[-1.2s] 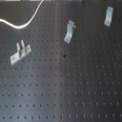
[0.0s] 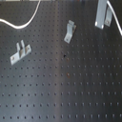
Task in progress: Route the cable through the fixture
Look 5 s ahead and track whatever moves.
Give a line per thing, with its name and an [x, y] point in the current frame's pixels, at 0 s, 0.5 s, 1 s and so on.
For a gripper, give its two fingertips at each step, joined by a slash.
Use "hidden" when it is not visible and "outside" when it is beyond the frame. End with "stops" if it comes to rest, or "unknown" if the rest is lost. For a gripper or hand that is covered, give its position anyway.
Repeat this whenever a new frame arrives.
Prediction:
white cable: [33, 18] [31, 19] [33, 17] [37, 9] [62, 3] [85, 3] [85, 3] [86, 4] [87, 4] [87, 5] [88, 6]
robot gripper: [103, 3]/[105, 2] [104, 3]/[105, 2] [106, 4]/[108, 3] [108, 6]/[110, 5] [108, 9]/[109, 7] [106, 10]/[107, 9] [104, 11]/[105, 10] [104, 11]/[106, 10] [104, 12]/[106, 10] [104, 13]/[105, 11] [104, 14]/[105, 12]

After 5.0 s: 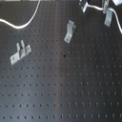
white cable: [88, 6] [89, 7] [90, 8] [88, 9] [84, 10] [86, 11] [88, 11] [87, 14] [87, 18] [85, 20] [83, 22]
robot gripper: [104, 14]/[105, 12] [104, 14]/[105, 12] [104, 15]/[105, 13] [101, 17]/[103, 15] [97, 18]/[99, 17] [99, 19]/[100, 17] [102, 19]/[104, 17] [102, 23]/[104, 21] [103, 27]/[104, 25] [99, 29]/[101, 27] [96, 31]/[97, 29]

